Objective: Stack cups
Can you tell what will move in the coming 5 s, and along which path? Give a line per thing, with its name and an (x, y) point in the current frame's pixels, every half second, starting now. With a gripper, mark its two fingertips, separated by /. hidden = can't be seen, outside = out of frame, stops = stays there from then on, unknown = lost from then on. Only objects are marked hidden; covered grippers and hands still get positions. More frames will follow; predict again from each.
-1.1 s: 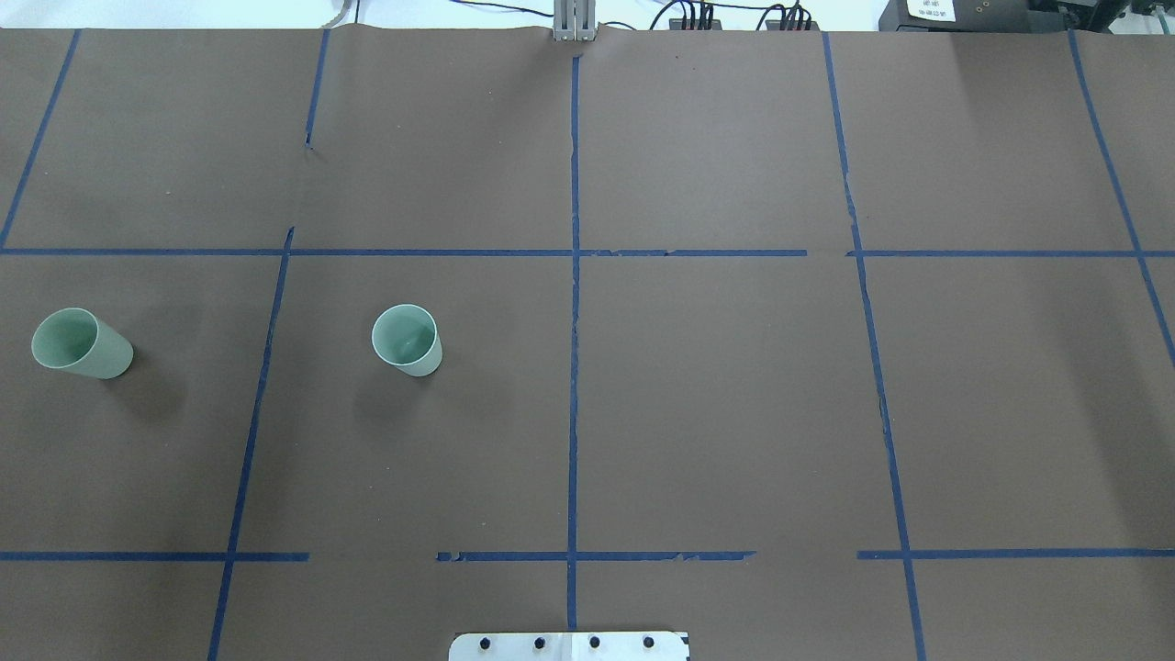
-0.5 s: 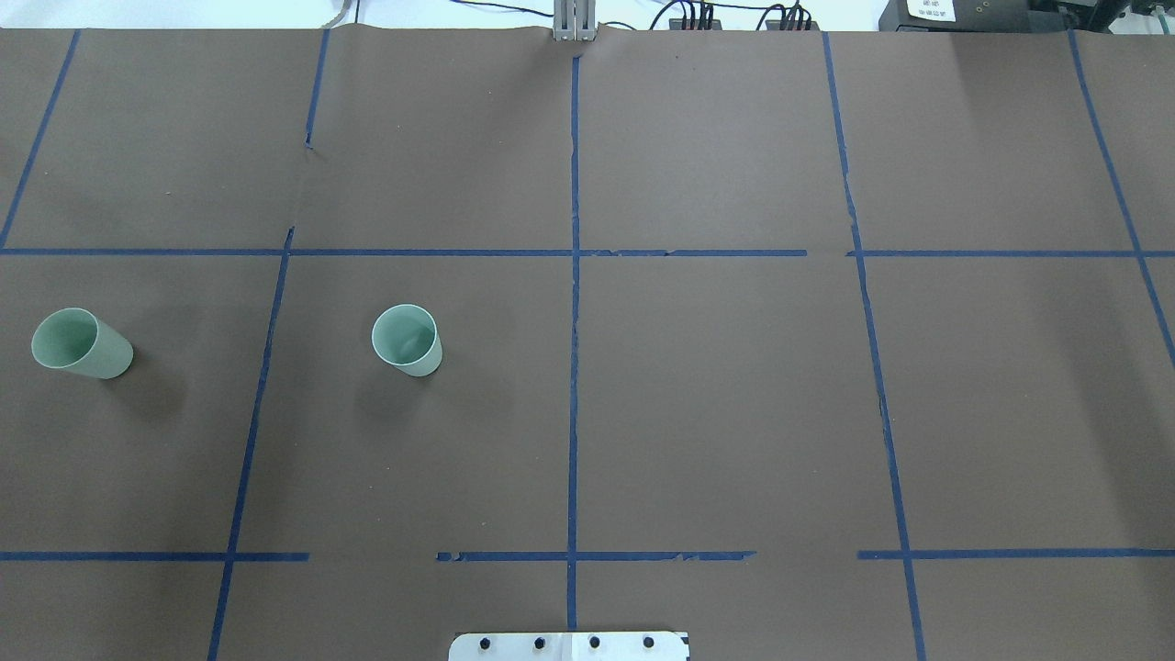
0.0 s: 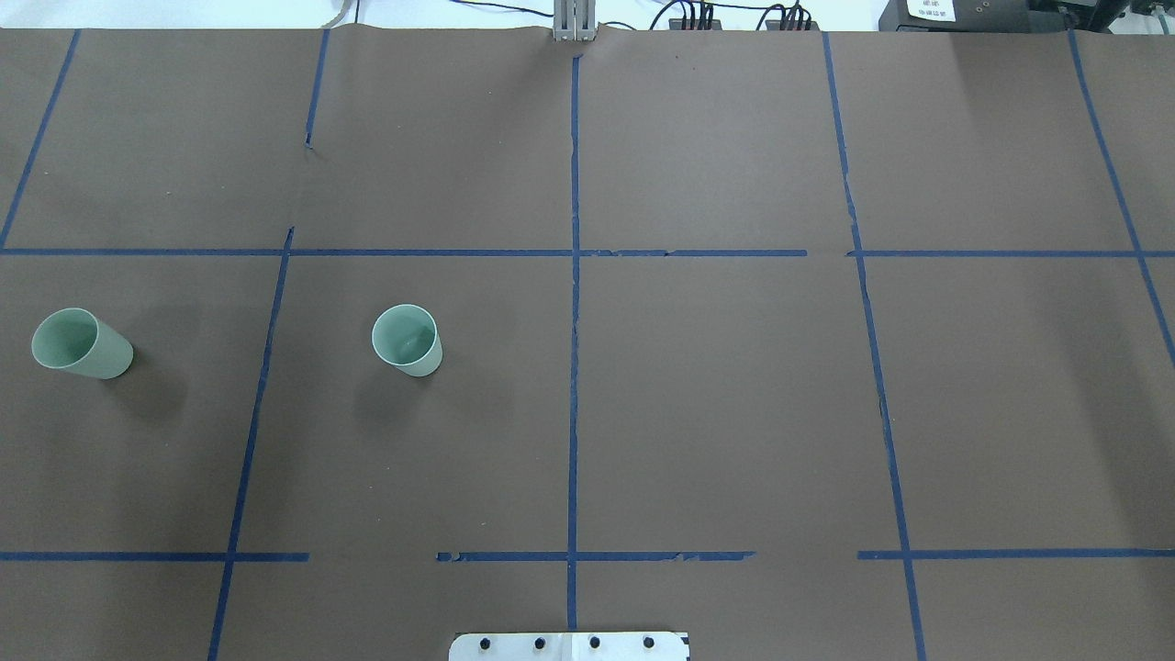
mint green cup: (83, 343) (83, 343) (83, 343) (83, 343) (81, 341) (84, 338) (114, 303) (223, 252) (335, 277) (379, 307) (395, 325)
robot's left gripper: outside outside/(1, 303) outside/(46, 317) (1, 326)/(62, 330) (34, 334)/(53, 334) (45, 333)/(47, 333) (65, 306)/(66, 306) (180, 243)/(182, 243) (314, 283)/(316, 282) (344, 308)/(346, 307) (346, 315)/(360, 310)

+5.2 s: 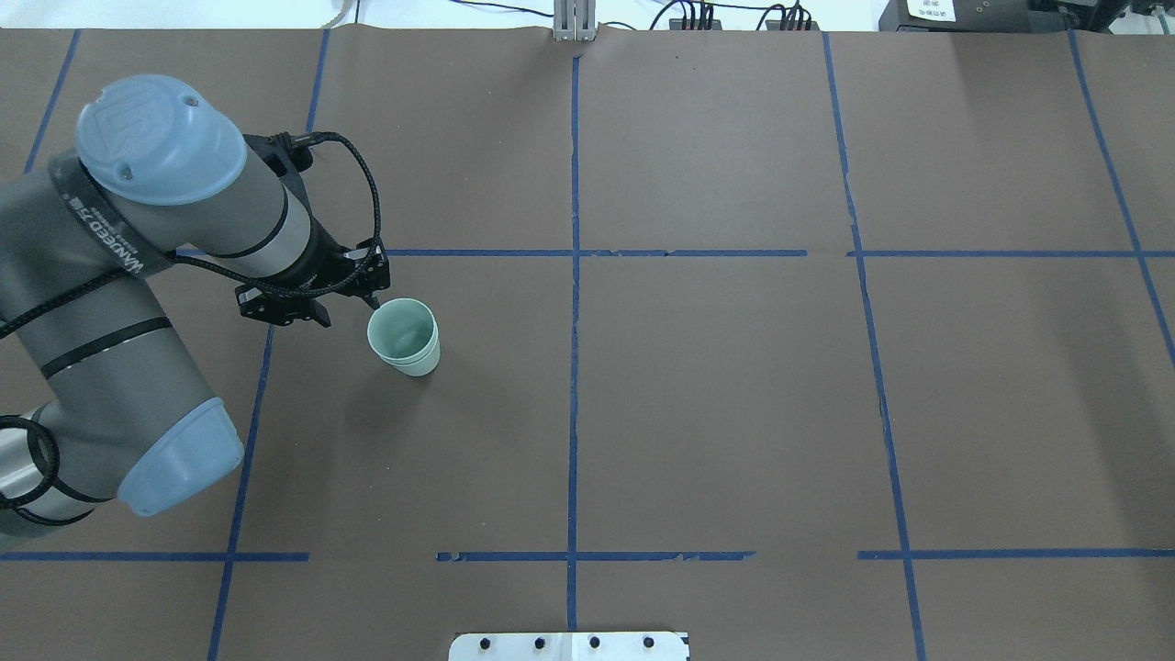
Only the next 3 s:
robot's left gripper: (338, 317)/(372, 305) (298, 311)/(379, 291) (92, 258)/(172, 268) outside outside outside outside

